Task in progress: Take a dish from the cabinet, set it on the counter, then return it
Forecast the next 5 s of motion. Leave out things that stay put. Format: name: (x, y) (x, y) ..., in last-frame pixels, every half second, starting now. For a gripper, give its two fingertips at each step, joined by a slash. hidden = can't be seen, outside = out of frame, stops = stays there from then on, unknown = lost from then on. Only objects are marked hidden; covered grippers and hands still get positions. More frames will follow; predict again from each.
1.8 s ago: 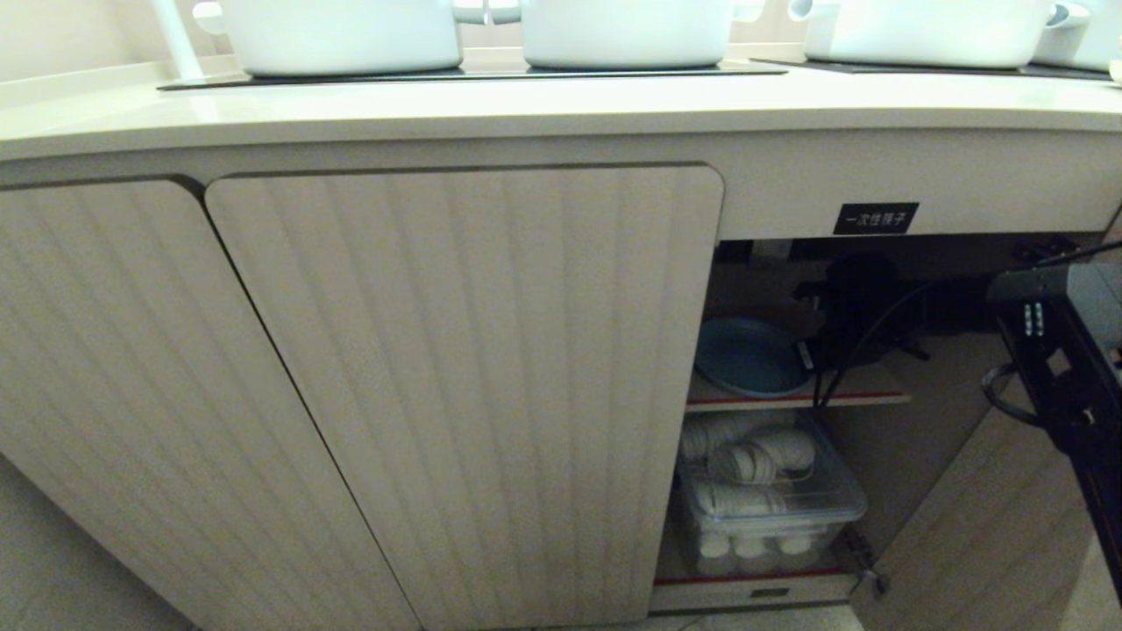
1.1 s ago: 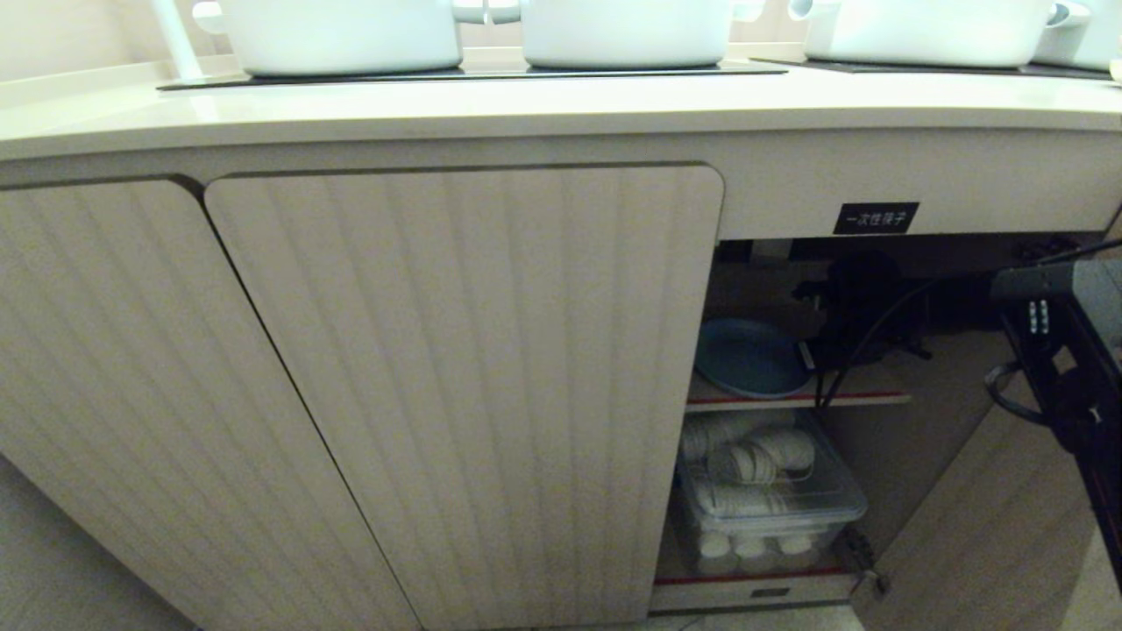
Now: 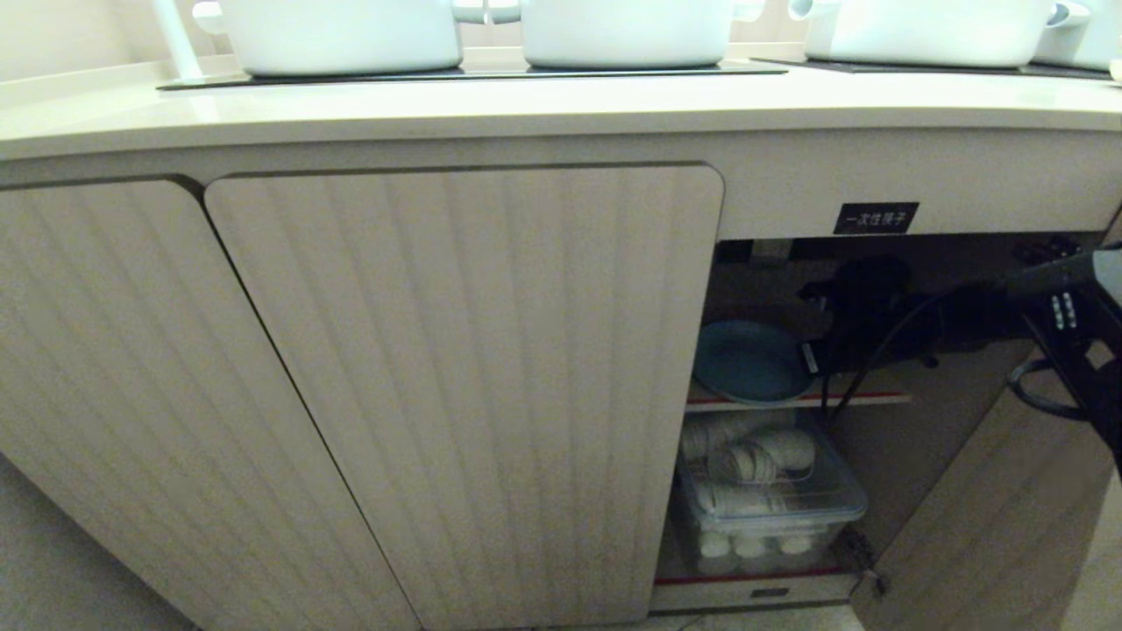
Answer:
blue plate: (752, 361) (754, 369) (758, 376) (762, 383) (767, 394) (775, 410) (778, 417) (778, 422) stops
robot's right gripper: (810, 364)/(815, 362) (813, 371)/(819, 370) (817, 372)/(822, 371) (823, 379)/(828, 378) (832, 385)/(836, 384) (841, 399)/(846, 399) (846, 404)/(850, 404) (847, 412)/(851, 413) (849, 424)/(853, 424) (850, 432)/(855, 432) (845, 431)/(849, 432)

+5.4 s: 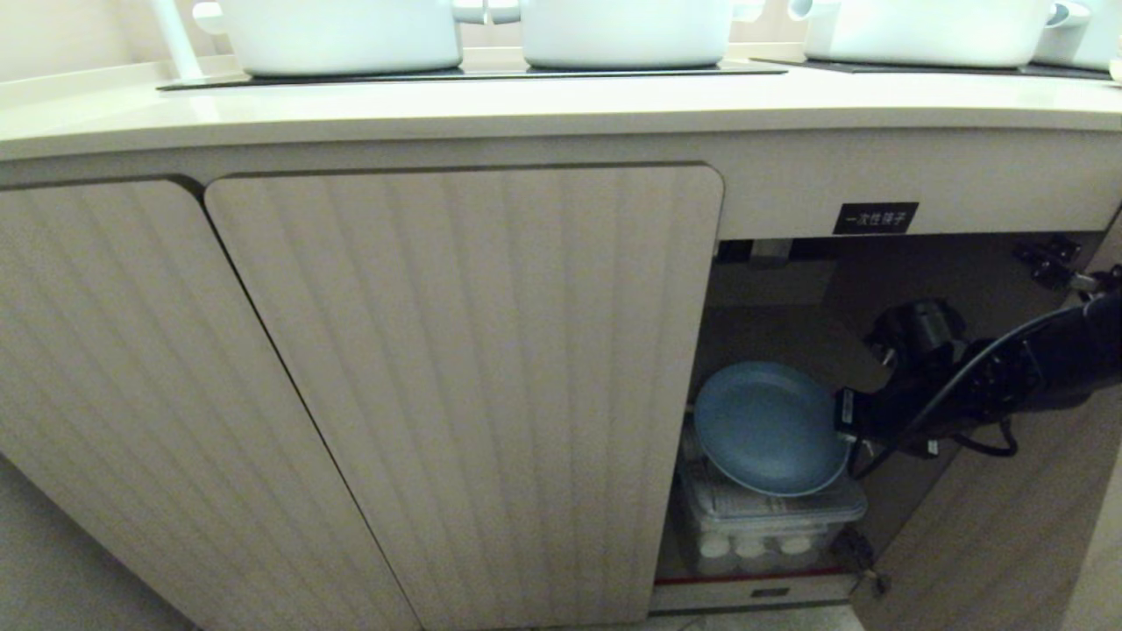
blue plate: (773, 429) (771, 432) (771, 434) (774, 437) (778, 444) (786, 463) (798, 491) (810, 519) (811, 547) (819, 602) (825, 621)
robot's right gripper: (845, 436)/(849, 438) (843, 435)/(847, 437) (847, 443)/(851, 444) (850, 447)/(855, 448) (855, 453)/(859, 454) (869, 474)/(874, 476) (887, 508)/(892, 509) (902, 525)/(907, 526) (906, 548)/(911, 550) (919, 607)/(924, 608) outside

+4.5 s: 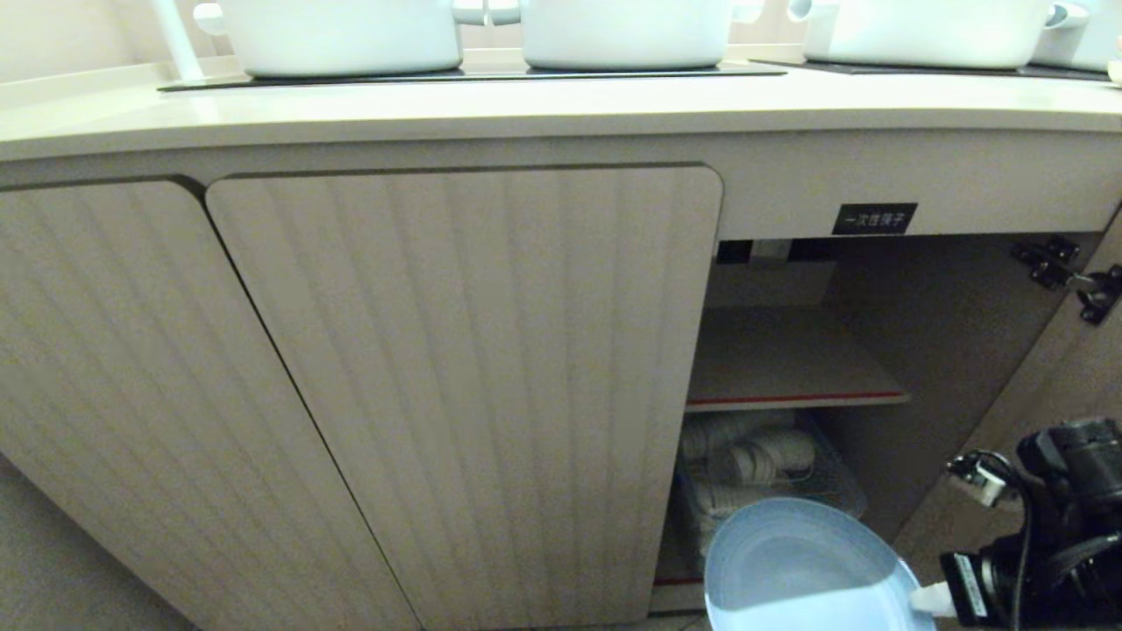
blue plate: (819, 601) (824, 620) (828, 629) stops
robot's right gripper: (918, 604)/(923, 604) outside outside outside outside outside outside stops

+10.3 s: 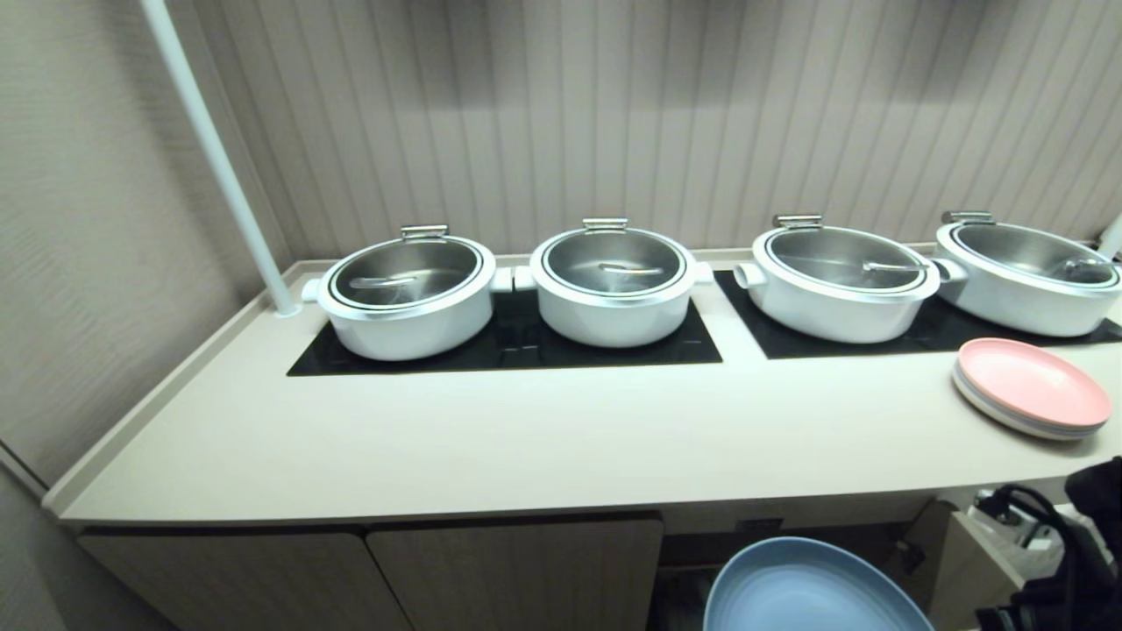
blue plate: (822, 629) (822, 629) (822, 629) (820, 624) (817, 603) (810, 567) (798, 529) (775, 481) (761, 447) (754, 428) (757, 416)
robot's right gripper: outside outside outside outside (927, 611)/(931, 612) (913, 579)/(918, 579) (888, 525)/(893, 527) (857, 479)/(861, 480) (836, 447)/(840, 448) (826, 434)/(830, 435) (824, 421)/(828, 422)

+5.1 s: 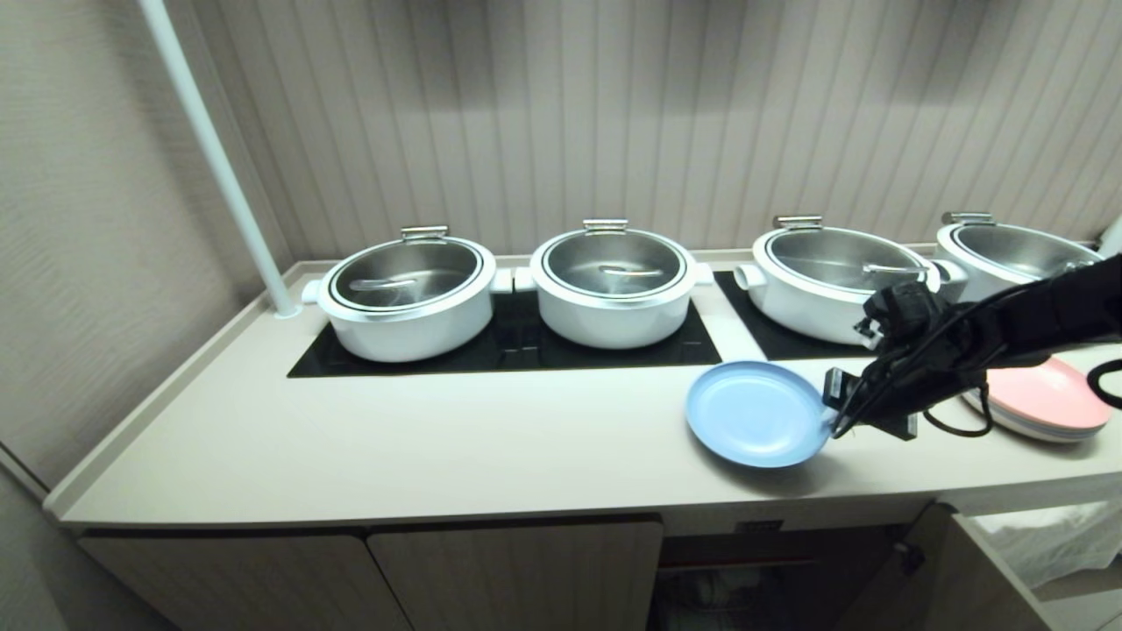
blue plate: (759, 414) (763, 404) (740, 407) (721, 413) (711, 419) stops
robot's right gripper: (828, 423)/(832, 425) (830, 416)/(833, 418) (806, 414)/(809, 416) (784, 420)/(788, 422) (772, 428)/(776, 429) (770, 431)/(774, 432) (770, 432)/(774, 433) (754, 425)/(790, 438) (746, 420)/(799, 439) (749, 401)/(810, 414) (763, 385)/(830, 398)

